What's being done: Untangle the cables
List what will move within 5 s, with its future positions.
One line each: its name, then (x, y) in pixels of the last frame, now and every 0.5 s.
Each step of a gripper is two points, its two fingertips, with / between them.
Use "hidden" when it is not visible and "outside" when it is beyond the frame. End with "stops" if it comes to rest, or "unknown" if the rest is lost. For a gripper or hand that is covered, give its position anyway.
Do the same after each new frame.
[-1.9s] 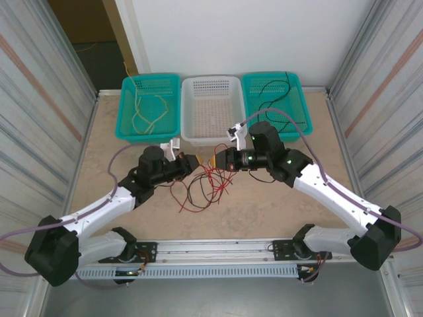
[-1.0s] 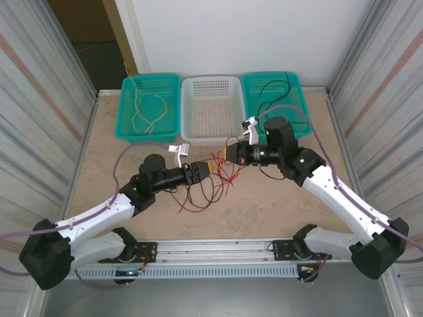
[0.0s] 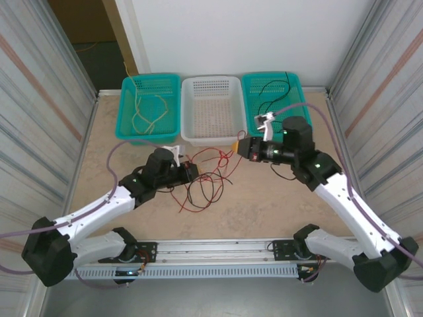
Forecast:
red cable: (227, 159) (221, 172) (249, 156) (240, 145) (234, 138) (236, 120) (249, 50) (219, 96) (213, 111) (211, 117) (212, 118)
red cable: (207, 162) (202, 183) (200, 186) (201, 184) (202, 183) (200, 181) (195, 181) (199, 168) (197, 164) (194, 160) (191, 156)
red cable: (208, 180) (200, 189) (200, 190) (198, 190) stops
robot's left gripper: (199, 170)/(199, 170) (192, 180)/(193, 180) (178, 199)/(186, 193) (181, 190)/(192, 185) (210, 173)/(218, 173) (201, 177)/(202, 177) (186, 187)/(187, 187) (194, 167)/(195, 167) (192, 161)/(192, 162) (190, 158)/(190, 159) (183, 152)/(184, 152)
robot's right gripper: (233, 146)/(233, 146) (247, 147)/(247, 148) (262, 119)/(263, 120) (256, 104)/(256, 104) (244, 100)/(244, 100) (260, 75)/(260, 75) (254, 42)/(254, 42) (230, 68)/(230, 68) (215, 91)/(218, 91) (213, 96)/(221, 97) (207, 106)/(226, 110)

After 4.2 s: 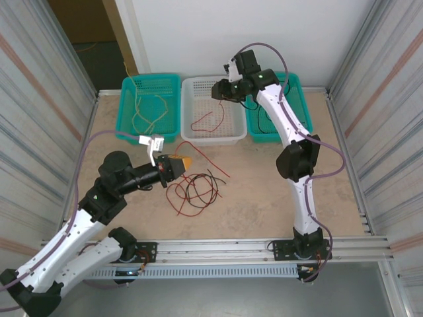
red cable: (211, 117) (211, 117) (214, 119) (217, 123) (213, 120) (210, 132) (220, 138) stops
red cable: (196, 162) (192, 159) (191, 153) (190, 146) (189, 144) (188, 144) (188, 144) (192, 138) (197, 127) (196, 134) (195, 143)
robot's left gripper: (191, 160)/(191, 161) (188, 157)/(188, 157) (183, 149)/(183, 149) (186, 140)/(187, 140) (185, 140)/(186, 140) (183, 139)/(184, 139) (184, 139)/(184, 139) (186, 142)/(187, 141) (191, 127)/(191, 128) (191, 132)/(191, 132) (191, 138)/(191, 138)
robot's right gripper: (213, 95)/(222, 97) (211, 96)/(221, 97) (208, 125)/(228, 129) (221, 122)/(237, 125) (217, 113)/(222, 113) (213, 159)/(229, 162) (247, 149)/(262, 152) (247, 141)/(266, 141) (251, 136)/(252, 136) (236, 127)/(251, 125) (229, 143)/(235, 140)

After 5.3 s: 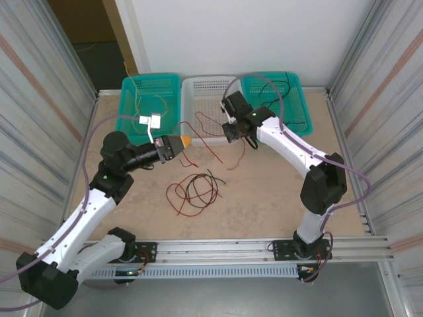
red cable: (221, 139) (220, 102) (211, 107) (197, 127) stops
red cable: (195, 144) (196, 146) (197, 138) (203, 99) (207, 101) (211, 100) (208, 111) stops
red cable: (196, 188) (196, 188) (196, 188) (196, 188) (196, 188) (196, 188) (196, 188) (196, 188) (196, 188) (196, 188) (194, 164)
robot's left gripper: (191, 140)/(191, 140) (192, 142)/(192, 142) (192, 138)/(193, 138) (199, 96)/(199, 96) (213, 71)/(216, 70) (209, 84)/(218, 77) (188, 116)/(206, 110) (174, 132)/(185, 131) (175, 157)/(178, 156) (178, 155)/(179, 154) (178, 153)/(182, 152)
robot's right gripper: (233, 130)/(234, 130) (221, 89)/(222, 89) (222, 114)/(235, 111) (249, 114)/(267, 113) (263, 148)/(279, 149) (262, 150)/(279, 151) (254, 150)/(270, 150) (228, 165)/(243, 164) (213, 190)/(222, 188) (215, 194)/(217, 193) (212, 170)/(213, 170)

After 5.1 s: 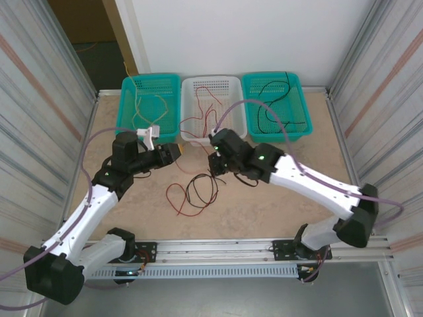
red cable: (194, 158) (200, 136) (202, 132) (203, 130) (202, 130) (206, 103) (212, 120) (213, 124) stops
red cable: (186, 201) (186, 201) (186, 201) (186, 201) (186, 201) (186, 201) (186, 201) (186, 201) (187, 202) (197, 205) (227, 205)
black cable: (207, 186) (207, 186) (207, 186) (207, 186) (207, 186) (207, 186) (207, 186) (207, 186) (207, 185) (208, 178) (211, 141)
robot's left gripper: (178, 151)/(183, 150) (178, 135)/(186, 135) (184, 132)/(188, 133) (195, 138)/(196, 139) (196, 139)/(196, 139) (196, 115)/(196, 115) (196, 106)/(211, 98) (172, 121)/(185, 119) (168, 160)/(179, 159) (171, 167)/(181, 164) (185, 171)/(194, 168)
robot's right gripper: (212, 161)/(213, 160) (222, 138)/(223, 138) (227, 136)/(228, 136) (227, 135)/(227, 135) (225, 132)/(225, 131) (258, 121)/(274, 123) (253, 155)/(266, 157) (221, 178)/(232, 178) (214, 190)/(219, 189) (217, 181)/(217, 180) (225, 142)/(226, 142)

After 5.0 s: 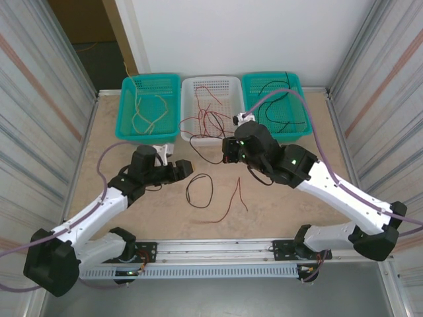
black cable: (211, 141) (241, 122) (280, 114) (274, 121) stops
black cable: (199, 190) (199, 190) (199, 190) (199, 190) (200, 190) (202, 180) (215, 162) (245, 132) (263, 118) (264, 124) (264, 124)
robot's left gripper: (185, 171)/(195, 168) (183, 175)/(191, 172) (183, 189)/(196, 188) (183, 188)/(192, 189) (187, 193)/(192, 194) (190, 188)/(190, 188) (204, 137)/(204, 137) (249, 69)/(249, 69) (241, 107)/(255, 101) (196, 126)/(213, 129) (173, 168)/(190, 168)
robot's right gripper: (225, 141)/(226, 141) (257, 111)/(257, 111) (284, 89)/(294, 93) (264, 137)/(275, 140) (267, 158)/(277, 161) (253, 169)/(260, 170) (267, 165)/(274, 167) (283, 168)/(290, 170) (275, 170)/(285, 173) (231, 196)/(243, 196) (211, 202)/(221, 200)

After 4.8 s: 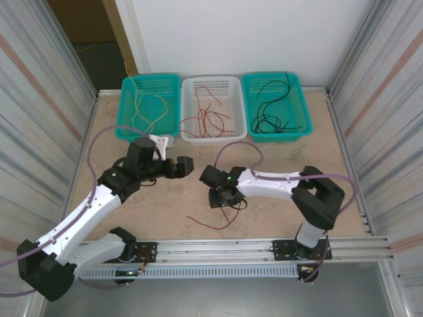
red cable: (221, 211) (221, 211) (221, 211) (222, 211) (228, 170) (236, 119) (234, 116) (230, 122) stops
robot's left gripper: (176, 162)/(193, 163) (171, 168)/(189, 167) (169, 170)/(186, 167) (168, 170)/(186, 167) (168, 171)/(185, 168) (167, 170)/(184, 167) (162, 169)/(181, 165) (147, 149)/(170, 147) (113, 159)/(136, 154) (123, 153)/(145, 151) (126, 149)/(149, 148)
robot's right gripper: (215, 202)/(226, 200) (214, 203)/(222, 201) (220, 211)/(223, 210) (221, 213)/(228, 211) (225, 211)/(226, 211) (228, 132)/(229, 132) (222, 82)/(232, 82) (246, 116)/(269, 115) (297, 152)/(322, 160) (297, 151)/(320, 157) (283, 148)/(304, 150)

